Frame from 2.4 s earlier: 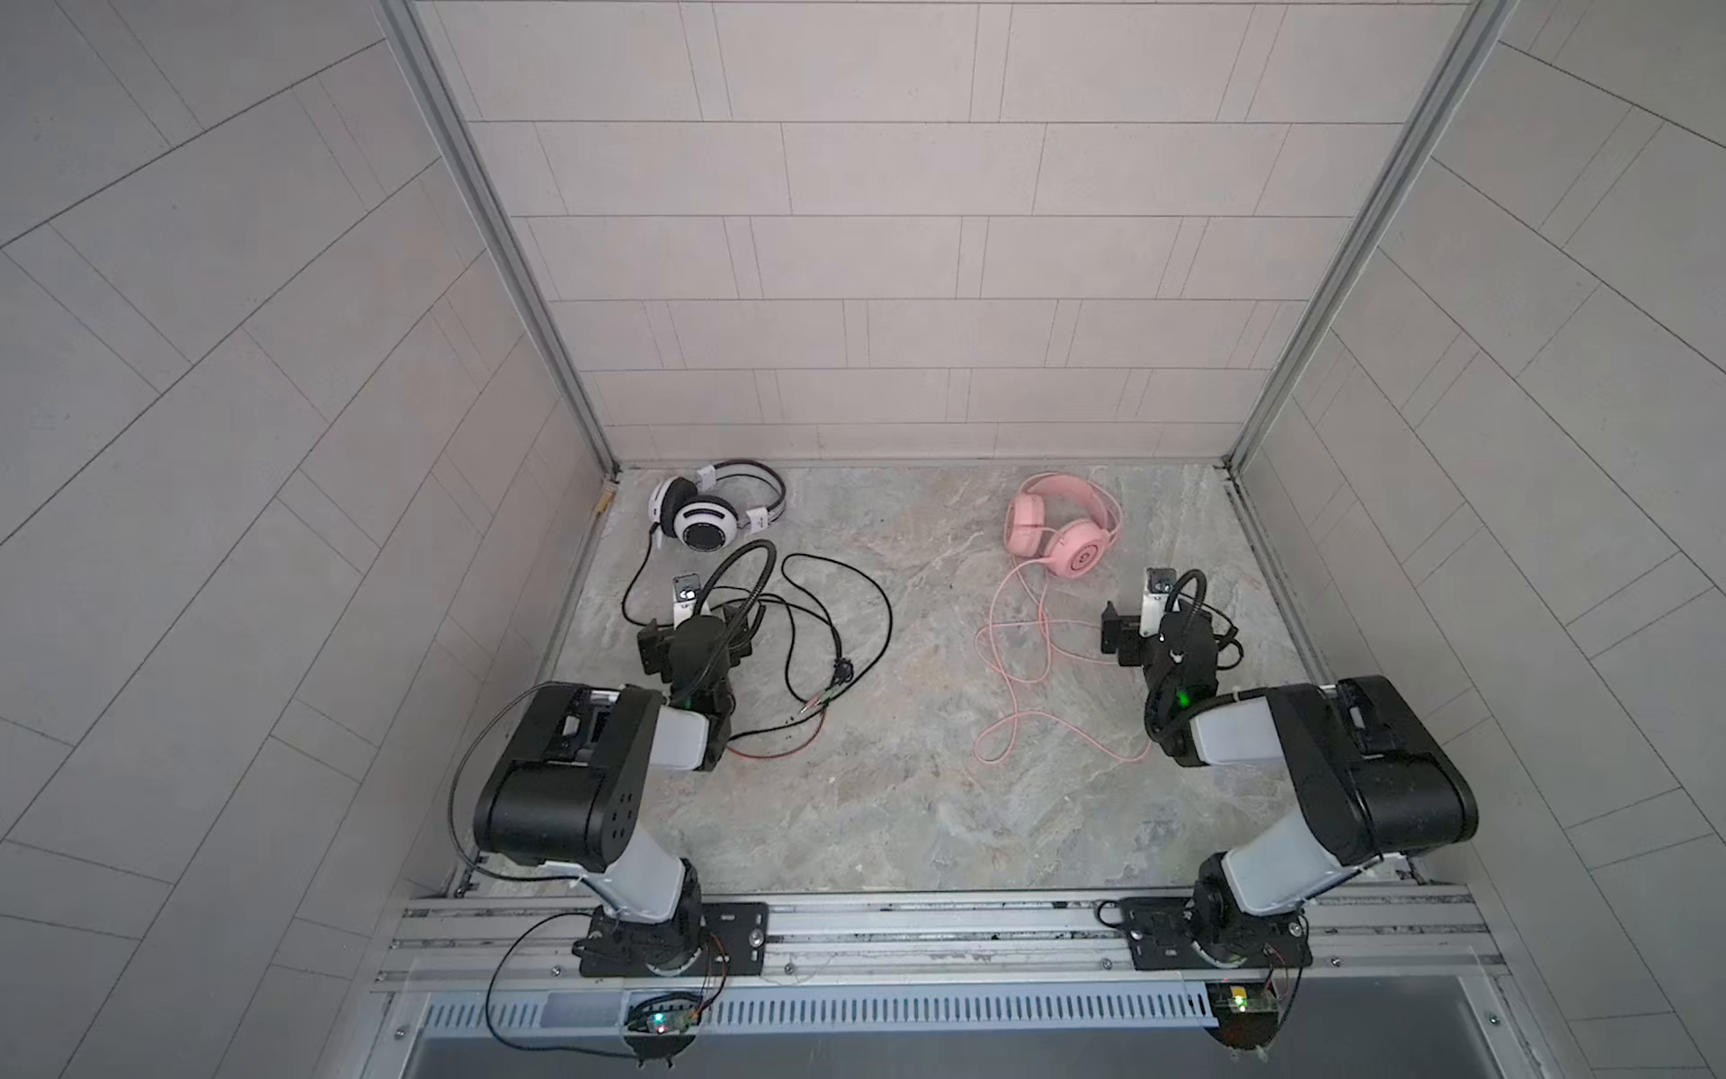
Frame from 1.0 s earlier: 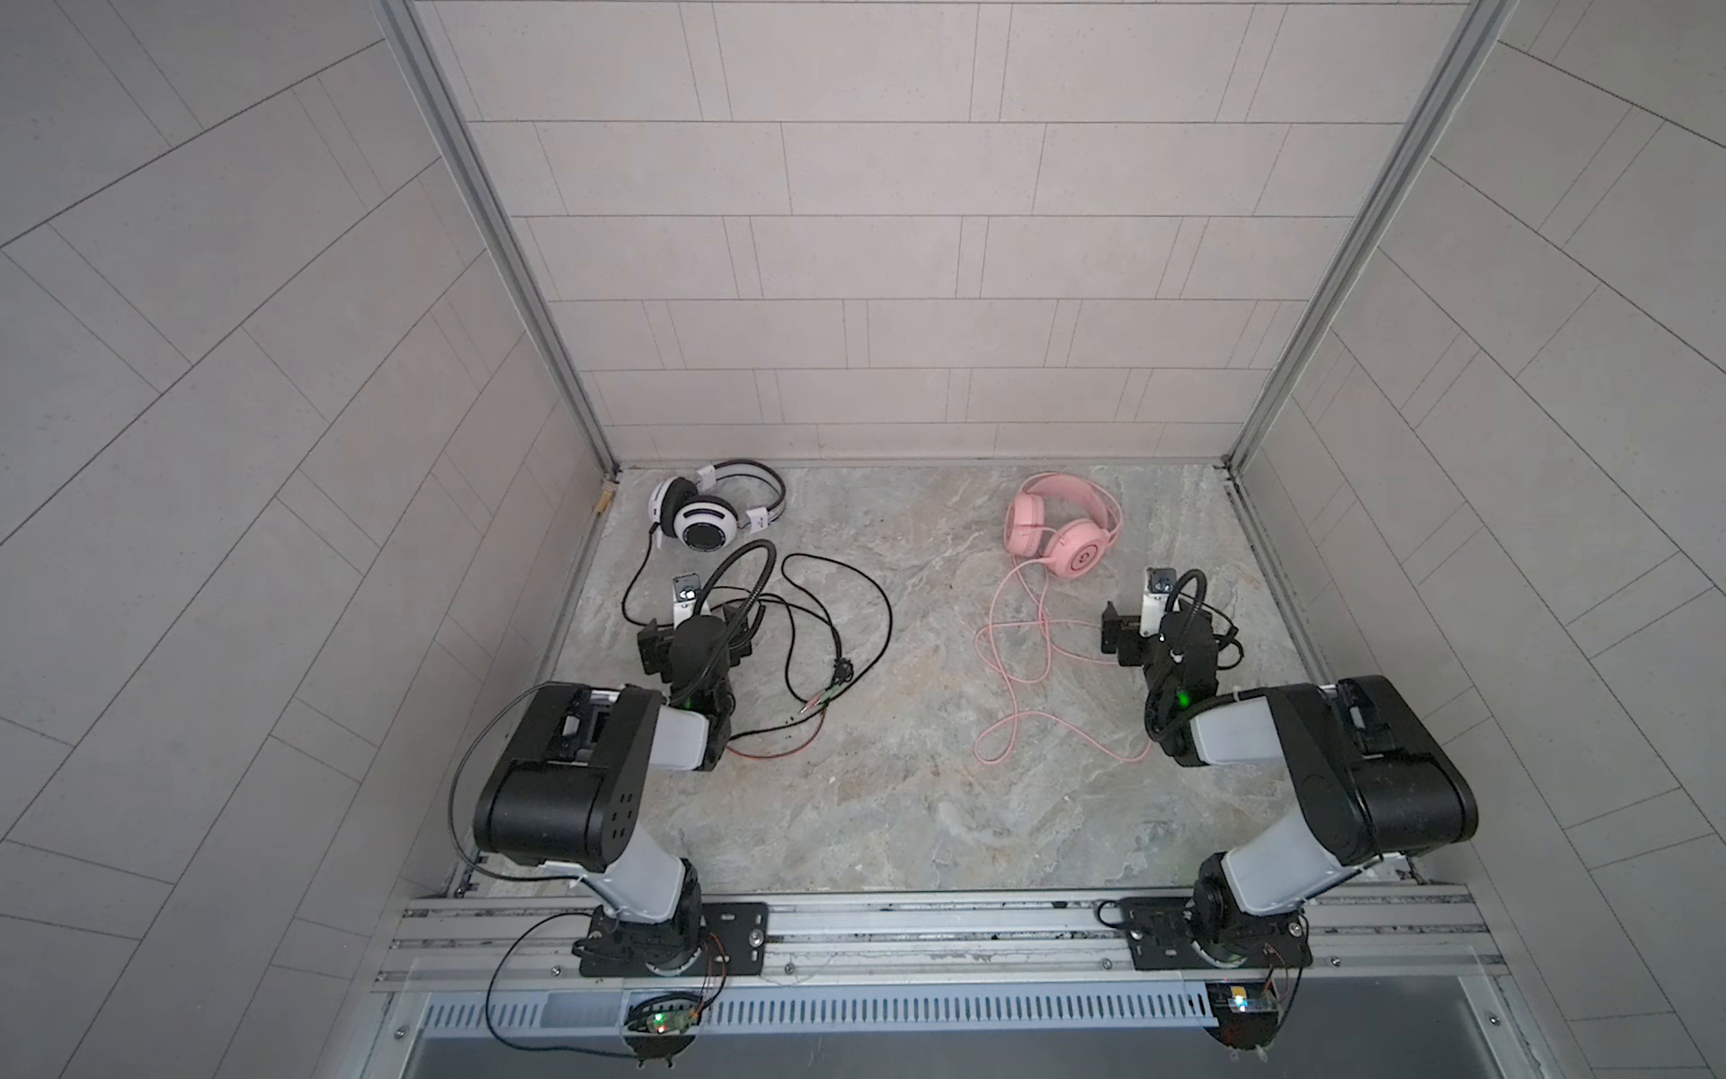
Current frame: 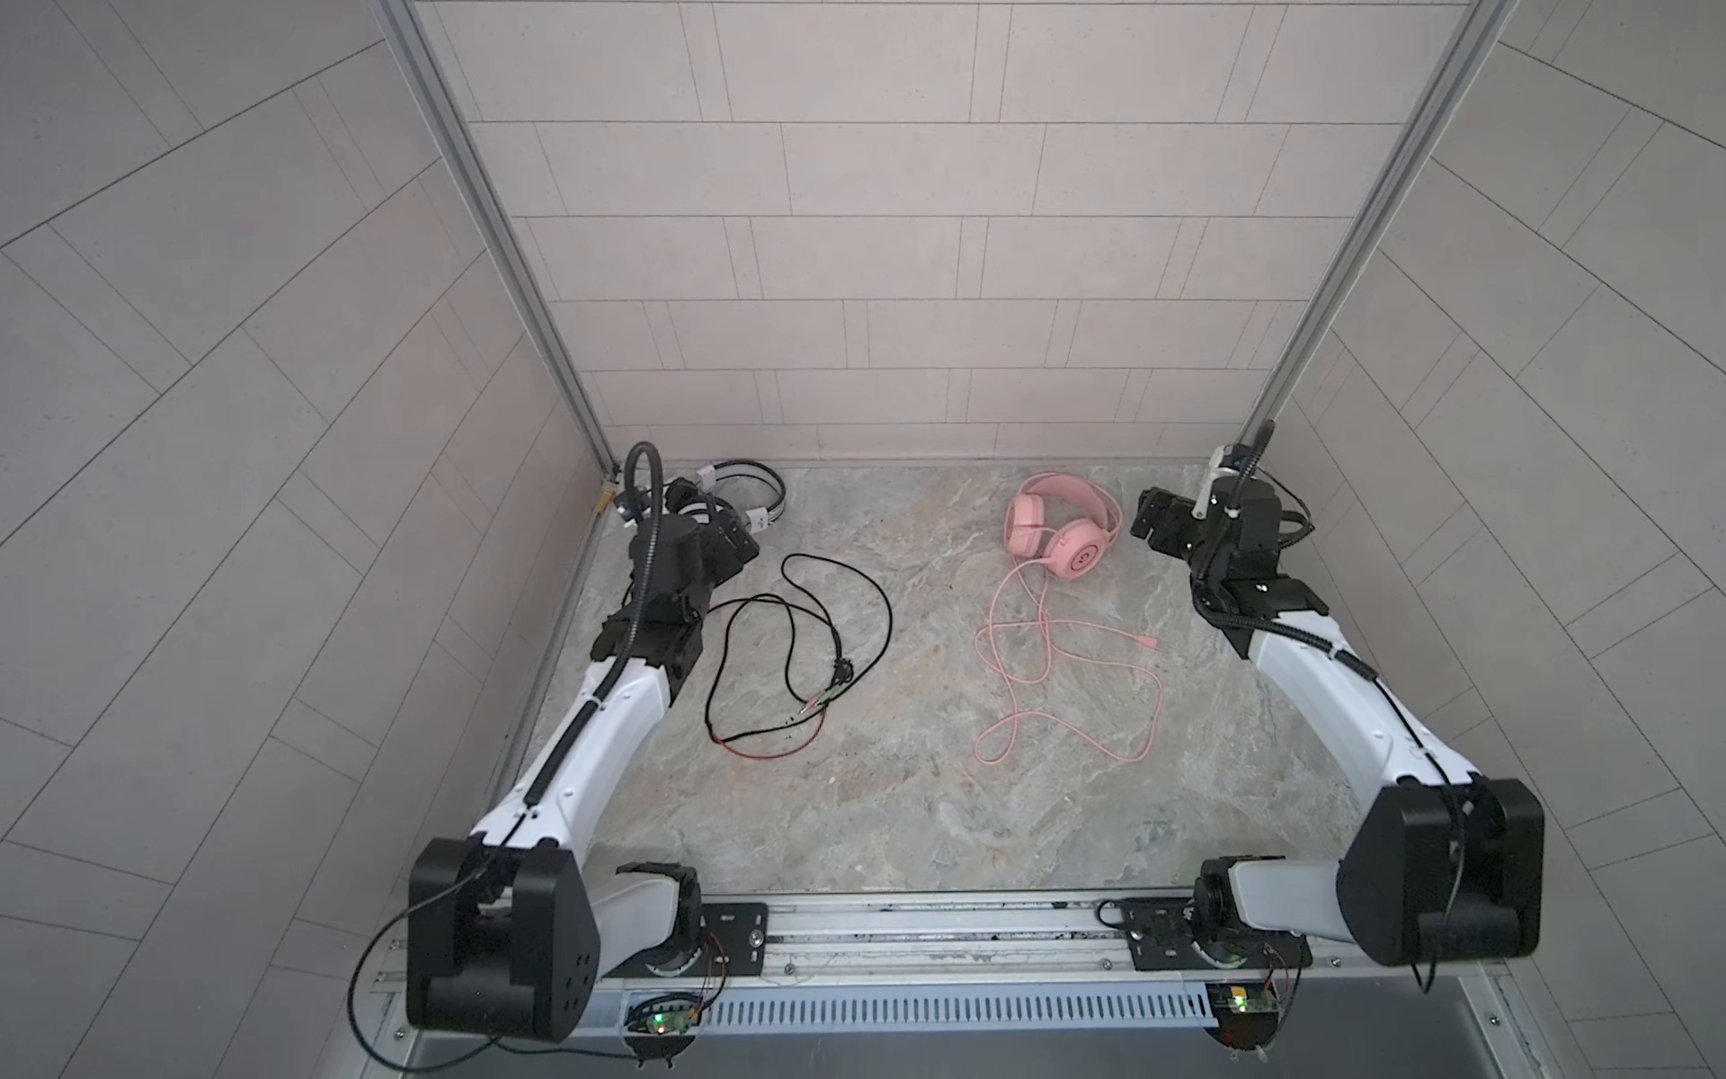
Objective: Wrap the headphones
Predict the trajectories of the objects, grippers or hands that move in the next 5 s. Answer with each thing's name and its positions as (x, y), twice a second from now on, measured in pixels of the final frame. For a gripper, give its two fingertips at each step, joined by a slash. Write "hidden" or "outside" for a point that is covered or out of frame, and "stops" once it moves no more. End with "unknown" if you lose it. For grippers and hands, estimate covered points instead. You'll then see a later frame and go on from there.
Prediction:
pink headphones with cable: (1063, 531) (1063, 531) (1060, 531) (1050, 543) (1029, 566) (999, 594) (967, 616) (935, 639) (903, 642) (871, 634) (839, 574)
left gripper: (717, 502)/(758, 548) (852, 502)/(866, 539) (874, 526)/(887, 564) (880, 538)/(891, 577) (881, 542)/(890, 583) (882, 547)/(888, 584) (889, 558)/(890, 588) (895, 570)/(892, 592) (877, 572)/(871, 589) (841, 569)/(834, 582) (800, 520)/(794, 532)
right gripper: (1149, 494)/(1133, 531) (1098, 488)/(1084, 521) (1103, 496)/(1092, 521) (1092, 516)/(1085, 532) (1068, 533)/(1065, 546) (1034, 547)/(1034, 560) (995, 558)/(997, 572) (957, 570)/(959, 583) (942, 565)/(951, 584) (943, 549)/(964, 576) (947, 542)/(974, 573)

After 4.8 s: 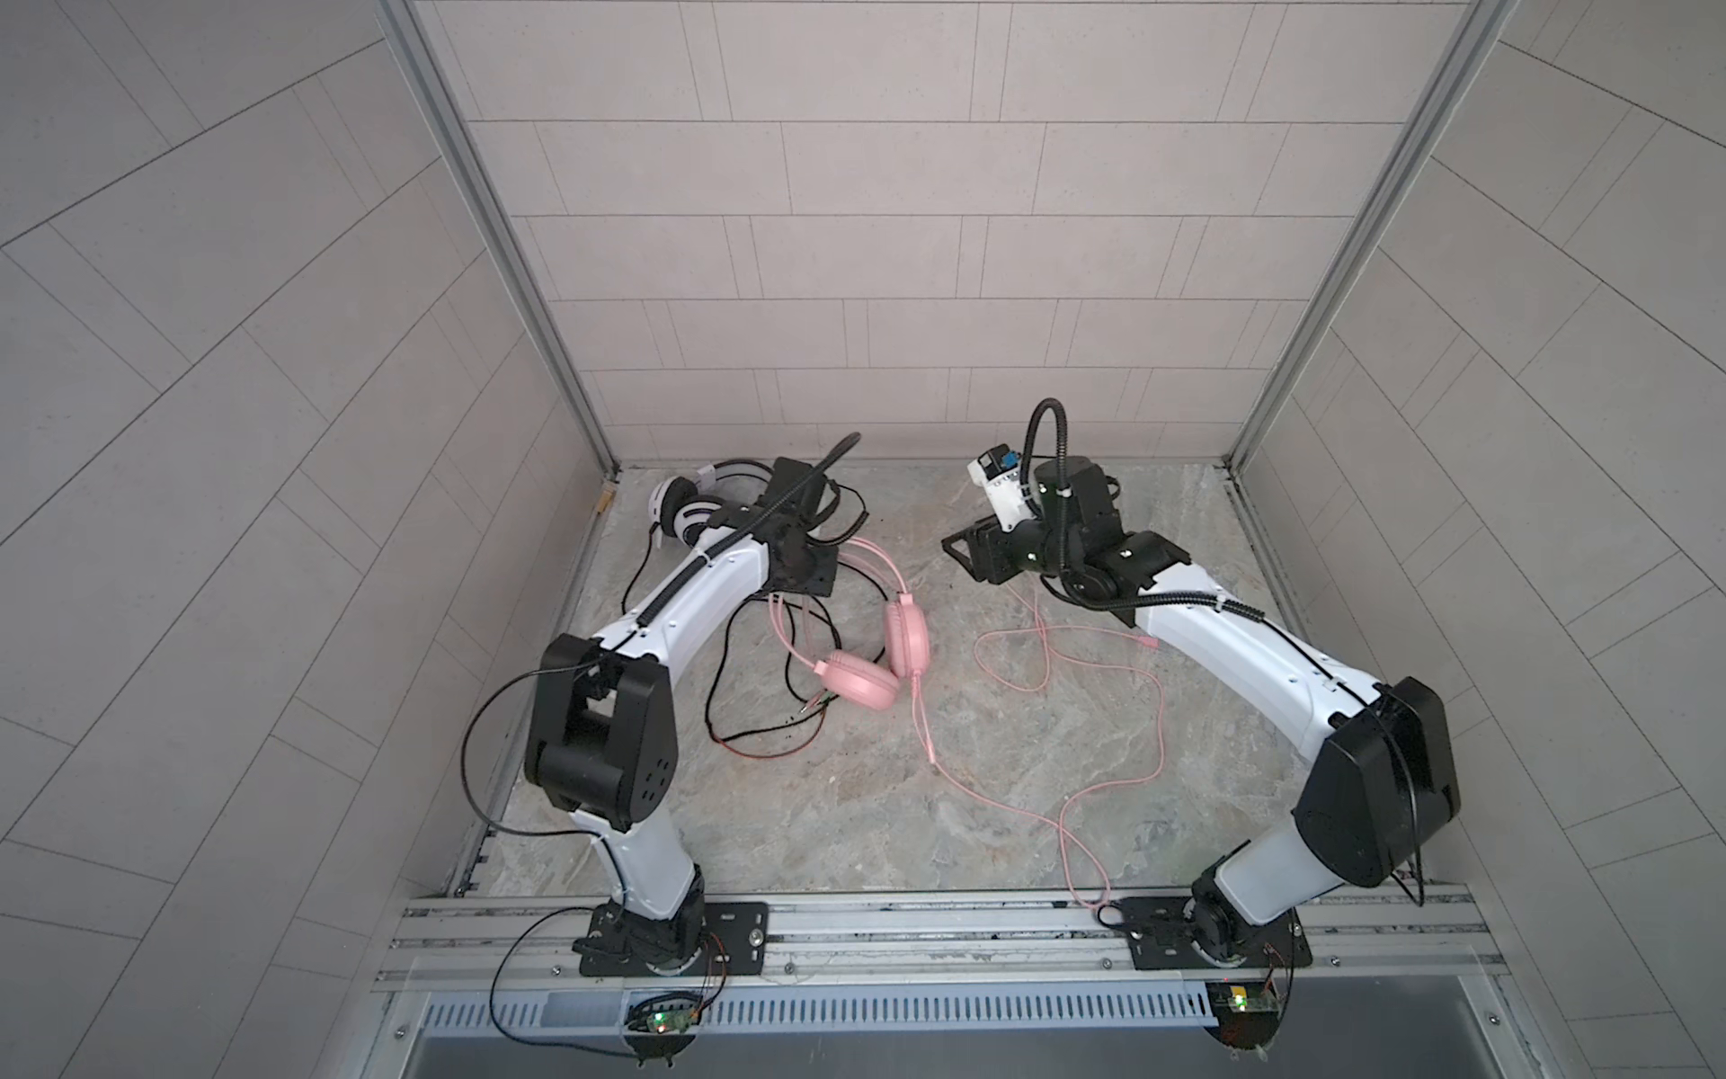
pink headphones with cable: (852, 629) (820, 492) (797, 405) (782, 389) (743, 363) (722, 350) (775, 387) (827, 424) (874, 476) (893, 570) (864, 586)
left gripper: (820, 566)/(812, 577) (769, 450)/(768, 464) (735, 377)/(738, 393) (720, 366)/(722, 382) (676, 347)/(681, 365) (653, 338)/(658, 357) (707, 372)/(713, 390) (760, 405)/(768, 422) (810, 452)/(817, 467) (832, 534)/(835, 548) (809, 544)/(812, 558)
right gripper: (944, 539)/(971, 572) (952, 546)/(979, 574) (947, 558)/(974, 582) (924, 577)/(952, 597) (922, 589)/(937, 603) (921, 598)/(926, 606) (926, 591)/(931, 599) (932, 585)/(937, 593) (944, 575)/(949, 583) (979, 552)/(984, 561) (987, 551)/(990, 559)

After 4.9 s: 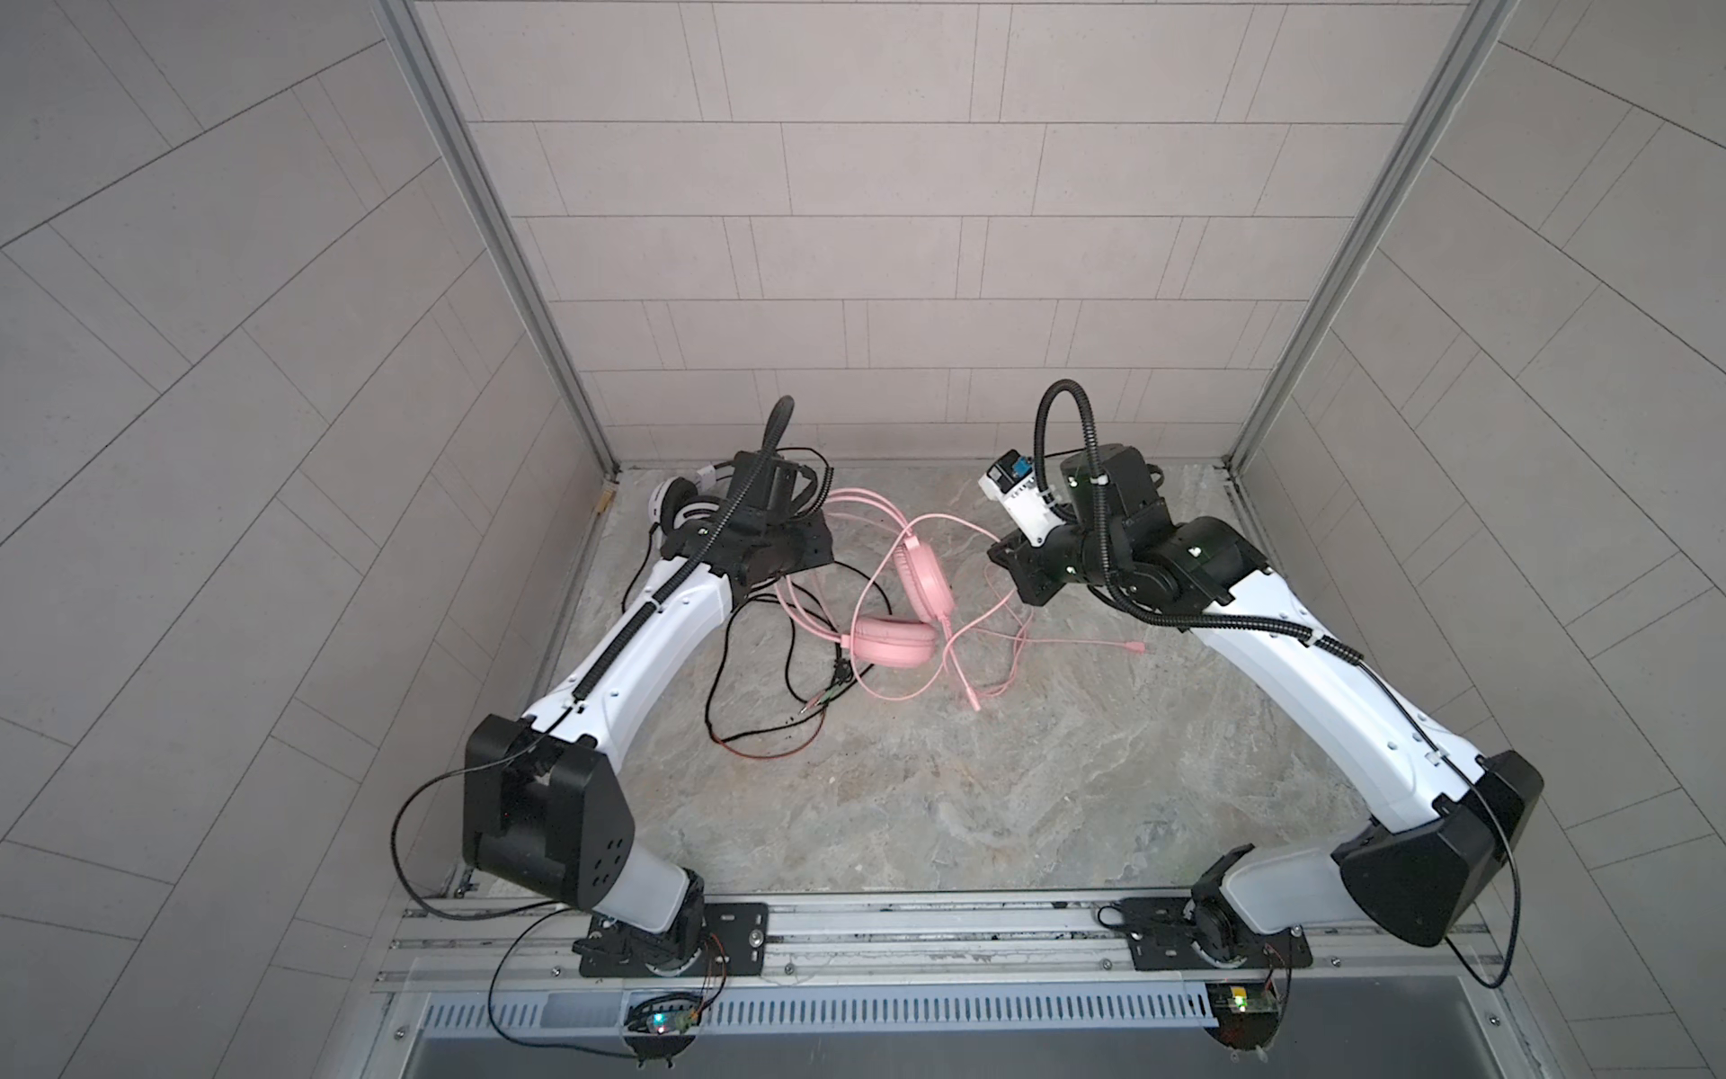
pink headphones with cable: (871, 585) (836, 588) (804, 588) (794, 580) (837, 582) (888, 598) (898, 584) (894, 546) (893, 511) (875, 436) (882, 408)
left gripper: (817, 545)/(820, 558) (777, 542)/(779, 558) (747, 548)/(747, 564) (732, 545)/(734, 561) (782, 538)/(785, 554) (849, 552)/(851, 565) (863, 541)/(863, 551) (854, 504)/(854, 515) (849, 465)/(849, 476) (824, 393)/(827, 404) (831, 364)/(834, 374)
right gripper: (990, 550)/(992, 558) (976, 556)/(979, 564) (947, 591)/(952, 599) (974, 583)/(980, 591) (961, 576)/(964, 584) (972, 555)/(976, 563) (1002, 532)/(1004, 540) (1014, 530)/(1017, 539) (995, 533)/(997, 541) (932, 521)/(935, 529) (911, 564)/(913, 572)

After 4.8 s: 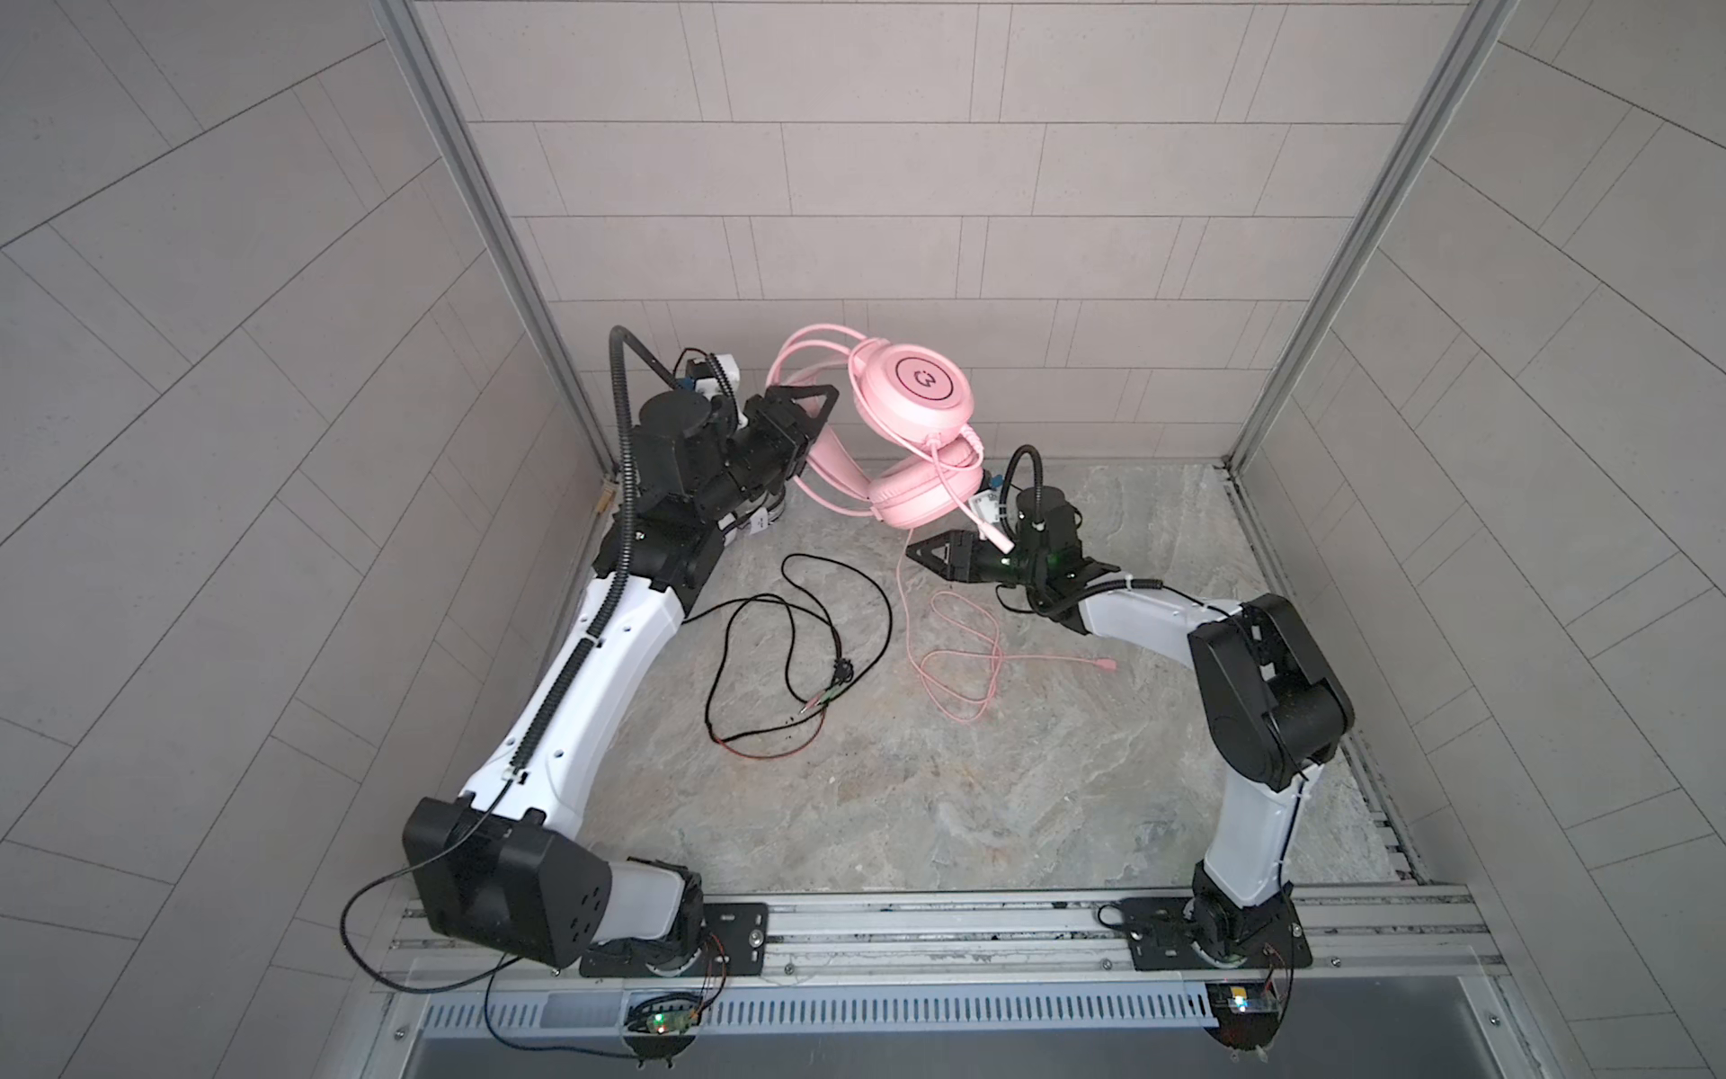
pink headphones with cable: (882, 429) (882, 377) (877, 349) (872, 344) (866, 336) (856, 357) (846, 399) (863, 510) (877, 554) (899, 563) (917, 491)
left gripper: (833, 386)/(836, 397) (828, 331)/(831, 341) (821, 303)/(825, 314) (812, 301)/(818, 311) (804, 295)/(811, 305) (796, 328)/(804, 339) (788, 388)/(797, 402) (816, 488)/(821, 501) (827, 520)/(830, 534) (846, 529)/(849, 543) (858, 461)/(863, 477)
right gripper: (906, 548)/(909, 556) (917, 588)/(920, 596) (924, 608)/(927, 617) (917, 632)/(920, 640) (907, 662)/(911, 670) (908, 691)/(914, 699) (916, 724)/(921, 732) (947, 630)/(953, 638) (1036, 498)/(1041, 506) (1037, 469)/(1041, 477) (992, 550)/(998, 558)

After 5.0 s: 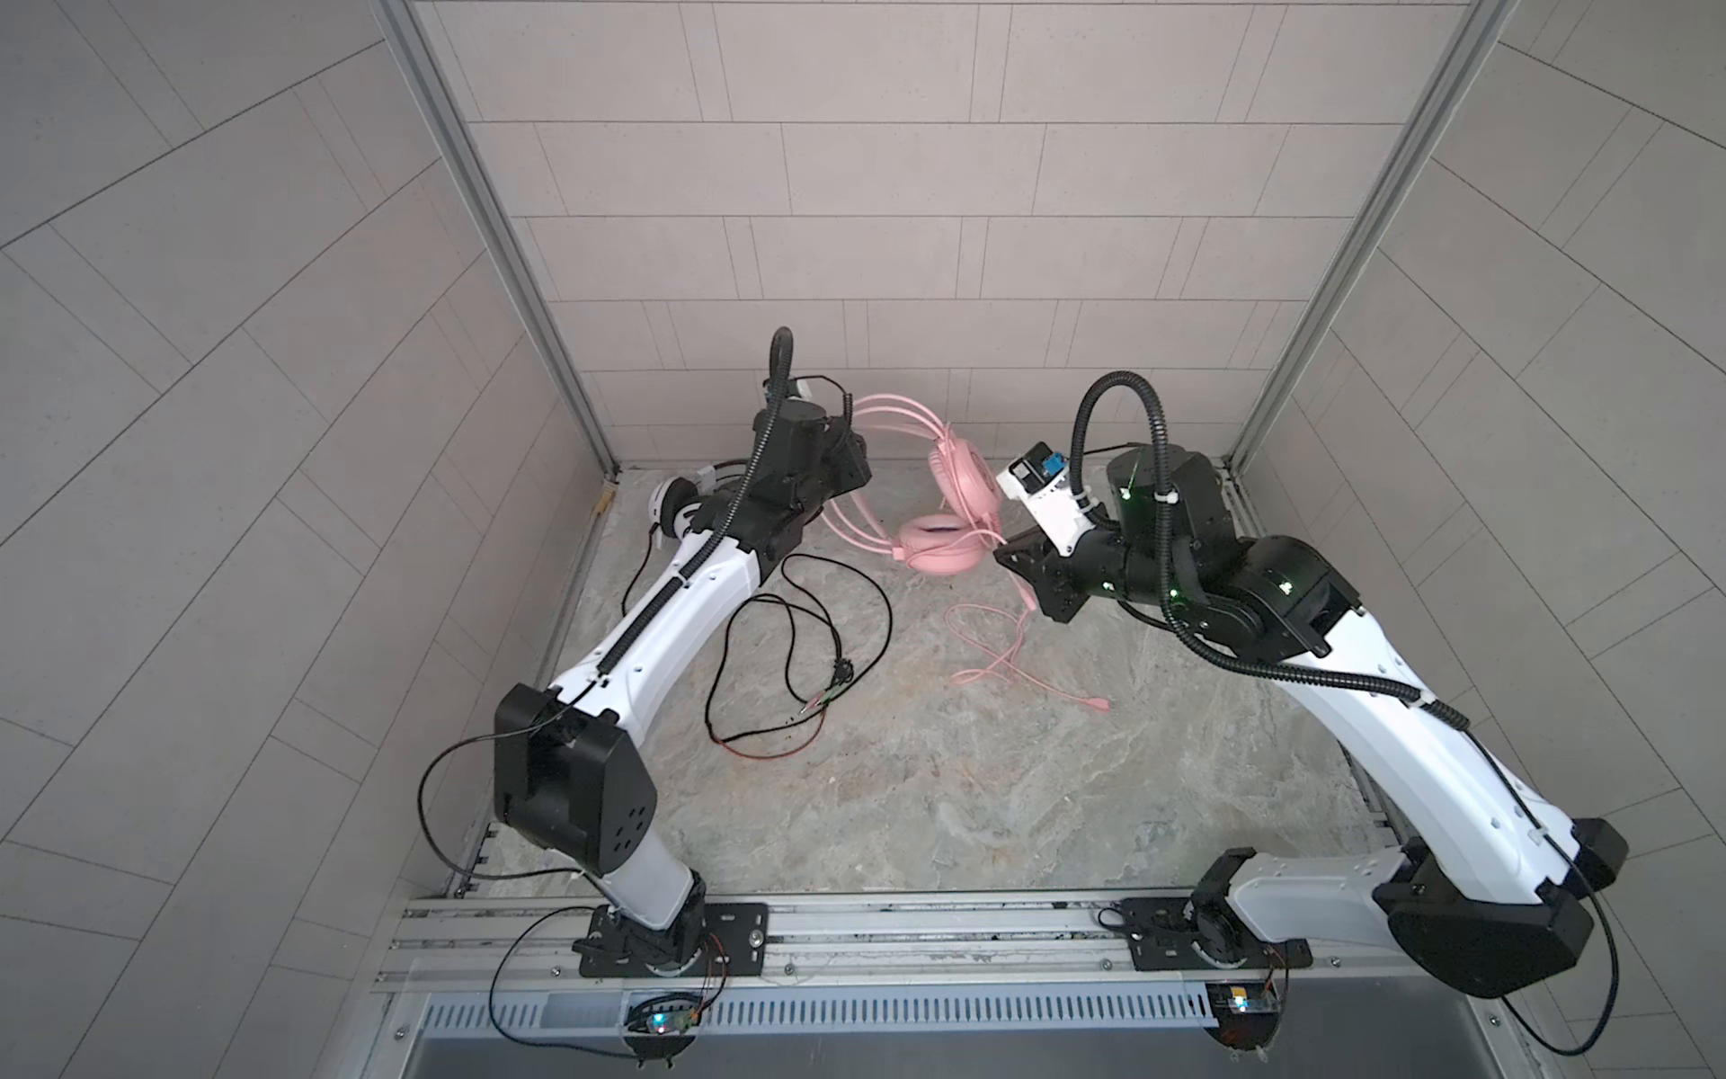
pink headphones with cable: (917, 491) (957, 600) (944, 647) (944, 629) (944, 611) (949, 559) (930, 489) (885, 413) (842, 374) (817, 388) (848, 475)
left gripper: (858, 461)/(863, 477) (911, 555)/(911, 571) (917, 577)/(914, 591) (914, 561)/(913, 574) (912, 545)/(912, 556) (905, 497)/(907, 508) (872, 442)/(875, 453) (811, 383)/(820, 392) (763, 361)/(776, 373) (752, 394)/(763, 407) (790, 466)/(798, 480)
right gripper: (992, 550)/(998, 558) (1030, 502)/(1033, 510) (1084, 477)/(1087, 488) (1046, 511)/(1049, 520) (1008, 544)/(1011, 552) (964, 560)/(966, 568) (908, 583)/(910, 591) (894, 632)/(899, 640) (897, 684)/(902, 692) (920, 701)/(925, 709) (967, 611)/(973, 619)

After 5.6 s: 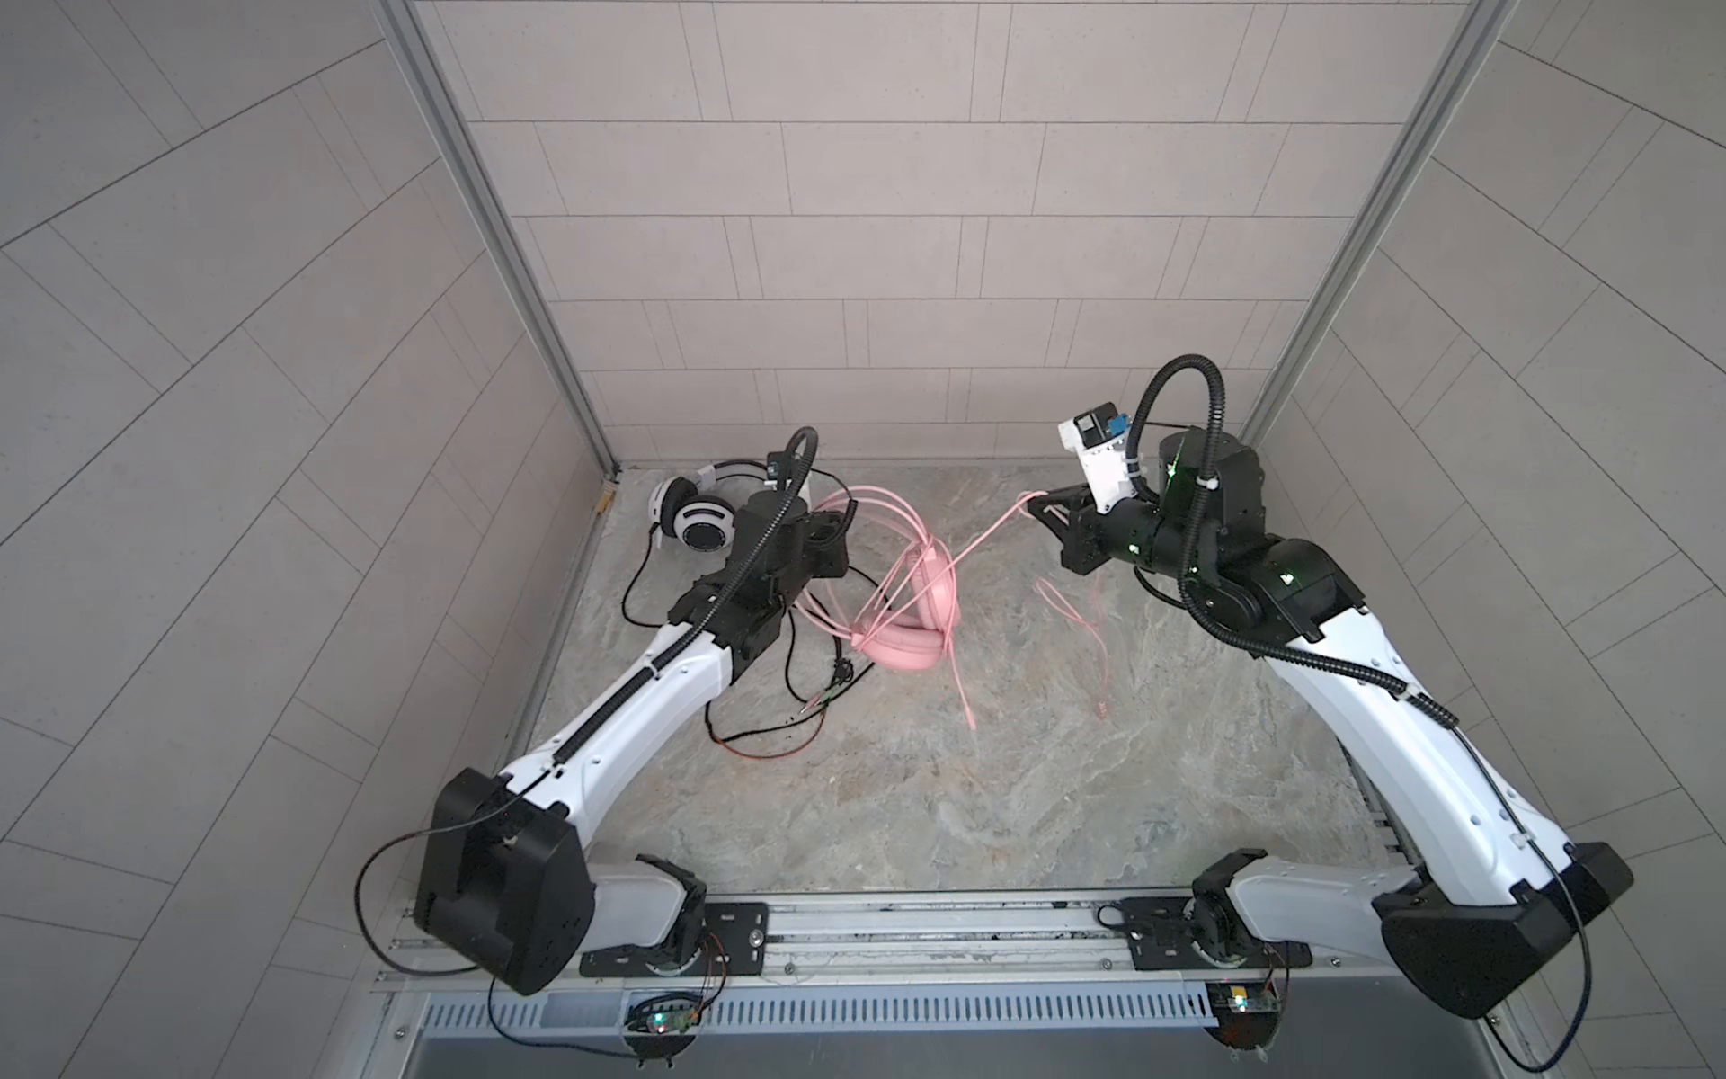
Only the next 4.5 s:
pink headphones with cable: (885, 580) (895, 650) (901, 626) (912, 583) (923, 542) (931, 507) (926, 467) (908, 428) (850, 418) (825, 429)
left gripper: (836, 553)/(839, 566) (879, 577)/(876, 591) (887, 548)/(887, 558) (884, 502)/(885, 513) (880, 459)/(882, 470) (870, 428)/(873, 439) (856, 393)/(860, 404) (829, 367)/(835, 378) (776, 394)/(786, 406) (766, 424)/(777, 437)
right gripper: (1025, 502)/(1030, 510) (990, 515)/(992, 523) (976, 556)/(979, 564) (961, 557)/(964, 565) (947, 558)/(949, 566) (928, 571)/(930, 579) (910, 591)/(912, 599) (896, 618)/(903, 630) (897, 669)/(912, 686) (895, 693)/(901, 704)

